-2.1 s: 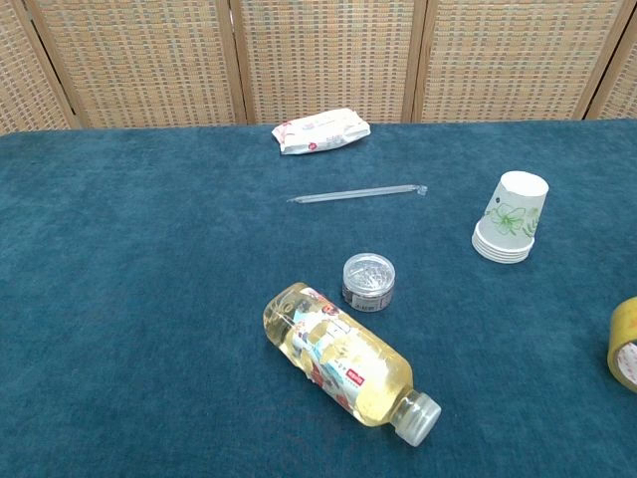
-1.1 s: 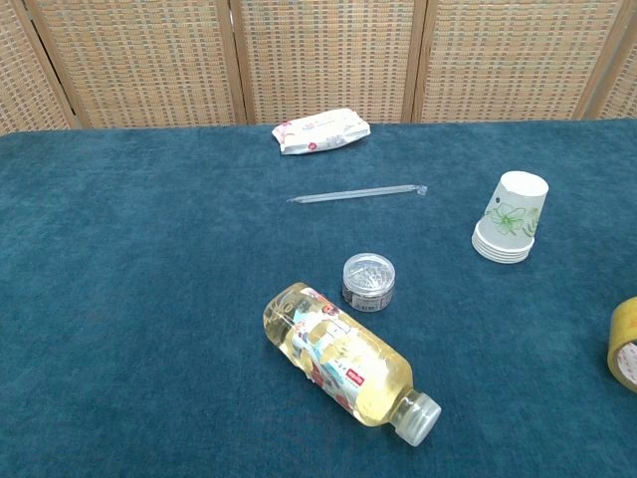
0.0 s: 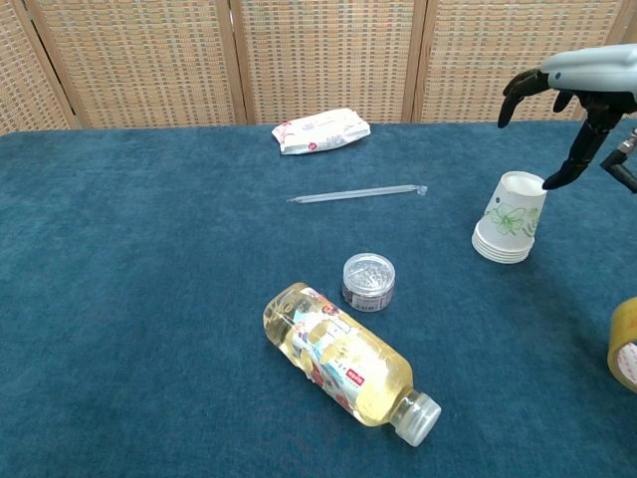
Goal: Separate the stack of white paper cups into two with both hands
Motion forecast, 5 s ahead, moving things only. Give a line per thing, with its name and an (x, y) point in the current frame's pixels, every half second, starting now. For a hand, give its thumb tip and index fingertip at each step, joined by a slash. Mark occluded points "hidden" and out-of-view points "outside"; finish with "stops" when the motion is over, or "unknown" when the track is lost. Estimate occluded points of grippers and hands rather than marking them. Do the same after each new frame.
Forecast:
white paper cups with green print (outer stack): (511, 215) (511, 215) (511, 215) (515, 217) (511, 194) (482, 140) (431, 83) (359, 56) (318, 52) (318, 46) (315, 45)
white paper cups with green print (inner stack): (508, 222) (508, 222) (508, 222) (512, 224) (507, 200) (476, 146) (422, 89) (349, 62) (308, 58) (308, 51) (305, 51)
left robot hand: outside outside outside outside outside outside outside outside outside (99, 145)/(98, 69) (183, 111)/(188, 73)
right robot hand: (544, 186)/(501, 125) (552, 210)/(511, 155) (546, 220)/(510, 169) (538, 226)/(514, 180) (532, 205)/(517, 158) (504, 154)/(504, 97) (456, 95)/(467, 35) (386, 67)/(403, 13) (344, 63)/(363, 16) (344, 54)/(364, 10) (341, 53)/(361, 10)

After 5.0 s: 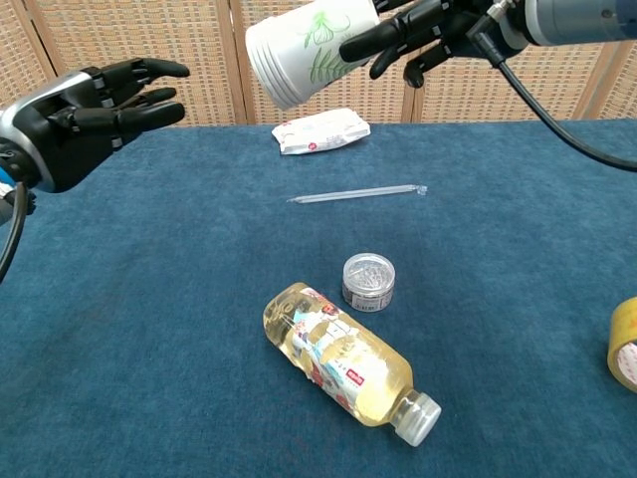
white paper cups with green print (outer stack): (315, 45) (317, 52) (326, 52) (328, 52) (333, 55) (337, 57) (339, 59) (343, 60) (346, 58) (360, 50) (393, 46)
white paper cups with green print (inner stack): (305, 51) (308, 58) (317, 57) (318, 57) (323, 60) (327, 62) (329, 65) (332, 66) (327, 68) (301, 71) (256, 75)
left robot hand: (183, 111)/(188, 73) (218, 113)/(220, 85) (250, 104)/(249, 78) (264, 95)/(263, 73) (275, 94)/(275, 77) (289, 98)/(281, 82) (295, 96)/(286, 85) (298, 99)/(290, 87) (292, 100)/(284, 88) (269, 104)/(261, 91) (231, 111)/(221, 95)
right robot hand: (341, 53)/(361, 10) (343, 60)/(363, 16) (353, 58)/(372, 16) (355, 58)/(374, 17) (359, 63)/(378, 19) (363, 65)/(382, 22) (366, 66)/(384, 22) (370, 66)/(388, 21) (372, 65)/(390, 20) (385, 57)/(404, 13) (417, 53)/(437, 9)

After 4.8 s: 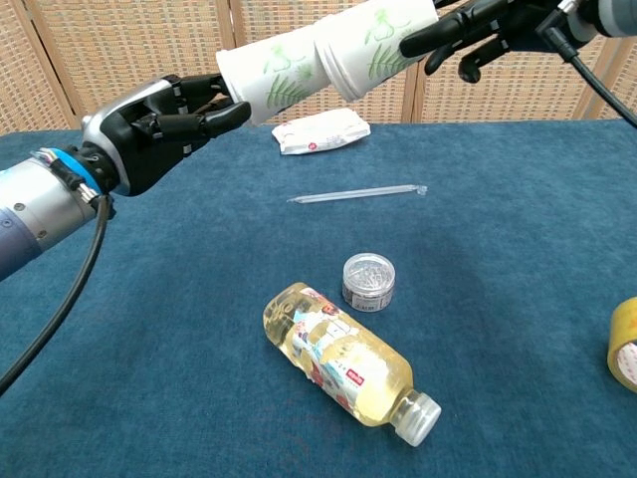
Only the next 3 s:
white paper cups with green print (outer stack): (376, 42) (424, 64) (498, 126) (560, 185) (579, 214) (536, 206) (529, 205)
white paper cups with green print (inner stack): (274, 74) (232, 86) (194, 140) (140, 193) (139, 262) (150, 258) (151, 259)
left robot hand: (249, 111)/(238, 97) (206, 119)/(198, 100) (162, 164)/(165, 131) (102, 213)/(118, 154) (78, 230)/(107, 182) (41, 218)/(63, 127) outside
right robot hand: (401, 48)/(421, 6) (448, 73)/(466, 24) (521, 140)/(526, 79) (584, 200)/(572, 142) (603, 230)/(588, 175) (628, 222)/(595, 142) outside

